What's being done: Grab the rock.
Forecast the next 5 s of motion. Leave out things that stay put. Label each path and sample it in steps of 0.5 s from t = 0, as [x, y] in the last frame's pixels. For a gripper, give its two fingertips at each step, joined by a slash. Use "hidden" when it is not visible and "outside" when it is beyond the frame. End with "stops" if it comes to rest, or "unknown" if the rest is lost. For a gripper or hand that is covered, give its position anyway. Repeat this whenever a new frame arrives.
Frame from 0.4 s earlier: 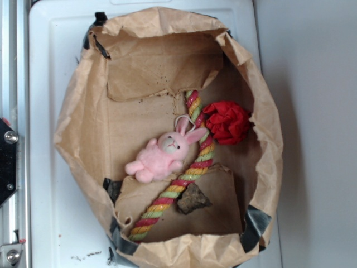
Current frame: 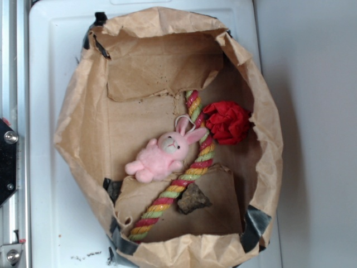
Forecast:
black robot gripper: outside outside outside [64, 213]/[87, 158] [123, 204]/[149, 151] [145, 198]/[174, 144] [166, 193]/[198, 137] [164, 191]/[196, 134] [167, 188]/[198, 132] [168, 182]/[199, 127] [157, 177]/[189, 124]

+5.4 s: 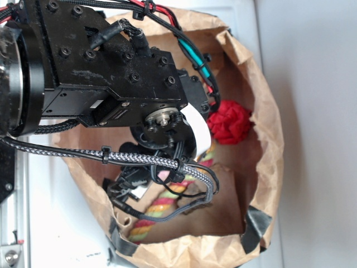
brown paper bag: [169, 140] [169, 140] [169, 140] [169, 140] [169, 140] [169, 140] [169, 140] [172, 139] [176, 138] stops
black robot gripper: [146, 174]/[180, 123] [147, 173]/[178, 125] [147, 173]/[177, 125] [145, 174]/[176, 123] [153, 176]/[184, 126] [162, 180]/[192, 132] [159, 192]/[190, 143] [160, 204]/[191, 155] [165, 217]/[194, 167] [177, 221]/[204, 176] [184, 221]/[210, 178]

